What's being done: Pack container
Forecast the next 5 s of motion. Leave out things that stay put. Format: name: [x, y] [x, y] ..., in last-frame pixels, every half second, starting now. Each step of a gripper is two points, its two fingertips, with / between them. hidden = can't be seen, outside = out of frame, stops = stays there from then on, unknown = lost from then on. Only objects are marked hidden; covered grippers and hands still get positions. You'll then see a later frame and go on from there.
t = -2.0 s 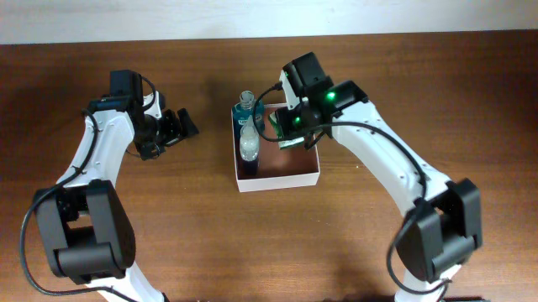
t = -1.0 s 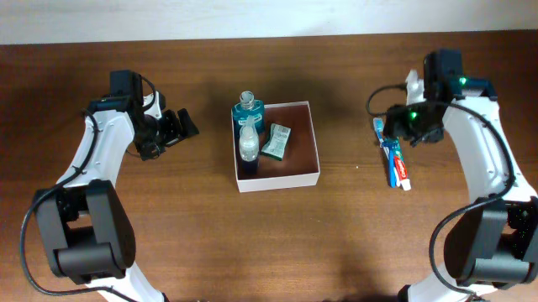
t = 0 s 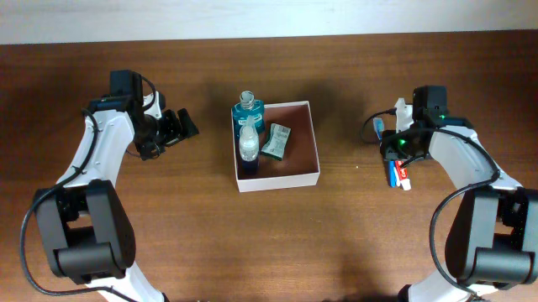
robot's right gripper: [383, 150]/[398, 150] [381, 156]/[396, 156] [381, 154]/[395, 154] [385, 155]/[391, 155] [386, 155]/[390, 155] [386, 158]/[389, 158] [394, 138]/[394, 138] [383, 145]/[400, 146] [383, 149]/[400, 150] [387, 153]/[393, 153] [389, 153]/[391, 153]

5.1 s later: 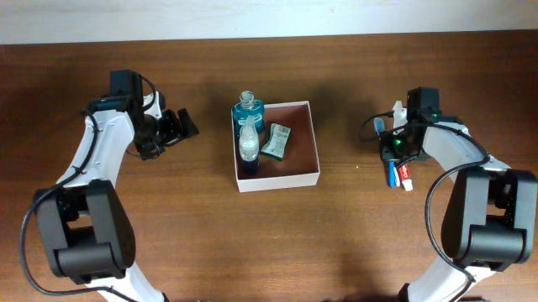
blue disposable razor: [391, 164] [384, 151] [328, 129] [293, 138] [290, 148] stops
blue and white toothbrush: [388, 152] [388, 152] hidden hidden hidden [388, 152] [388, 152] [388, 152] [382, 146] [368, 133] [354, 119]
robot's right gripper: [389, 153]/[390, 153] [386, 141]/[387, 141] [311, 106]/[312, 106] [274, 124]/[295, 117] [321, 116]/[359, 112] [382, 137]/[419, 140] [377, 141]/[413, 138] [367, 133]/[395, 124] [369, 147]/[383, 143] [374, 149]/[376, 149] [370, 125]/[371, 125]

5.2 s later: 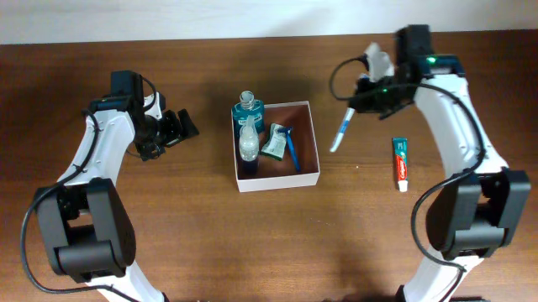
blue and white toothbrush: [349, 113] [309, 121] [294, 138] [291, 148] stops
red and teal toothpaste tube: [401, 164] [401, 164] [401, 164] [401, 164] [401, 164] [401, 164] [402, 167] [398, 160] [334, 117] [291, 142] [279, 159]
robot's right gripper: [349, 104]/[350, 104] [308, 110]/[309, 110] [274, 126]/[299, 117] [304, 119]/[338, 113] [390, 131]/[430, 134] [385, 161]/[422, 164] [386, 162]/[416, 164] [399, 169]/[400, 169] [326, 107]/[329, 107] [283, 125]/[287, 124] [273, 128]/[305, 116]

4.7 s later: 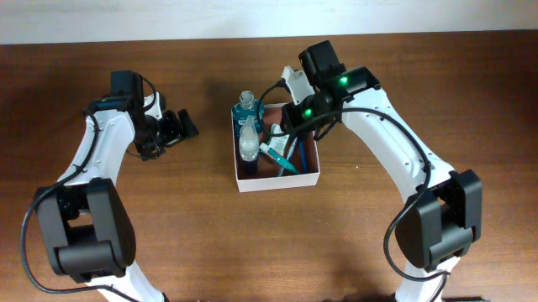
robot's right gripper: [282, 127]/[291, 125] [284, 107]/[322, 92] [479, 197]/outside [506, 192]/outside [510, 245]/outside [414, 198]/[467, 198] [363, 201]/[407, 193] [351, 194]/[388, 190] [383, 183]/[425, 191] [434, 175]/[477, 199] [425, 178]/[470, 196]

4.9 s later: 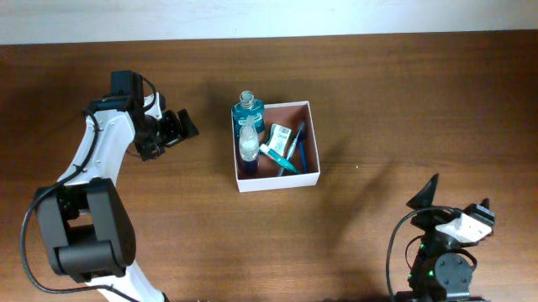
robot's left gripper: [166, 149]/[198, 132] [166, 149]/[198, 132] [173, 142]/[202, 123] [171, 132]/[220, 128] [137, 150]/[193, 145] [113, 198]/[170, 191] [124, 179]/[170, 167] [122, 190]/[164, 178] [121, 199]/[162, 185] [125, 195]/[172, 189] [125, 195]/[172, 189]
robot's right gripper: [435, 176]/[480, 198] [412, 182]/[457, 196] [408, 182]/[453, 194] stops

